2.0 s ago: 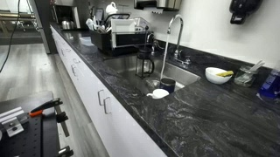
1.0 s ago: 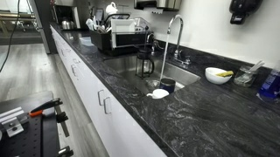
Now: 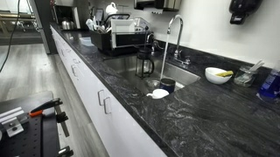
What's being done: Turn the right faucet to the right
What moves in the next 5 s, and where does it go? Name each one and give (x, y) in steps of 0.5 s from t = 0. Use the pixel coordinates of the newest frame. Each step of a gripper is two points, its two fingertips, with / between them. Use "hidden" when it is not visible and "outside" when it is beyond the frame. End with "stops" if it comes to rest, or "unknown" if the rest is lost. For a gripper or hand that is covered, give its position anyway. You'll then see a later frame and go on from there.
gripper: (160, 6)/outside (195, 21)/(172, 10) (200, 23)/(177, 13) (198, 44)/(182, 35) (197, 46)/(185, 36) (202, 46)/(189, 34) (194, 50)/(183, 38) (187, 56)/(178, 43) (189, 52)/(180, 41) (188, 57)/(179, 46) (189, 58)/(181, 50)

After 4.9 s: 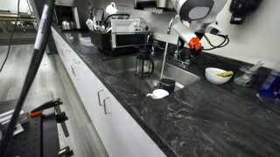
gripper: (189, 58)/(181, 49) (187, 57)/(180, 50) (188, 58)/(179, 48) (192, 61)/(182, 53) (203, 62)/(190, 57) (218, 63)/(202, 58) (201, 53)/(187, 46) (194, 34)/(179, 26) (195, 18)/(178, 12) (204, 27)/(186, 23) (195, 47)/(180, 41)

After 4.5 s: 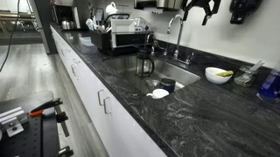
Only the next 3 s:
gripper: (204, 25)/(186, 21) (195, 47)/(181, 41) (203, 53)/(187, 48) (204, 67)/(189, 64) (206, 64)/(191, 61) (210, 63)/(196, 60) (208, 63)/(195, 59)

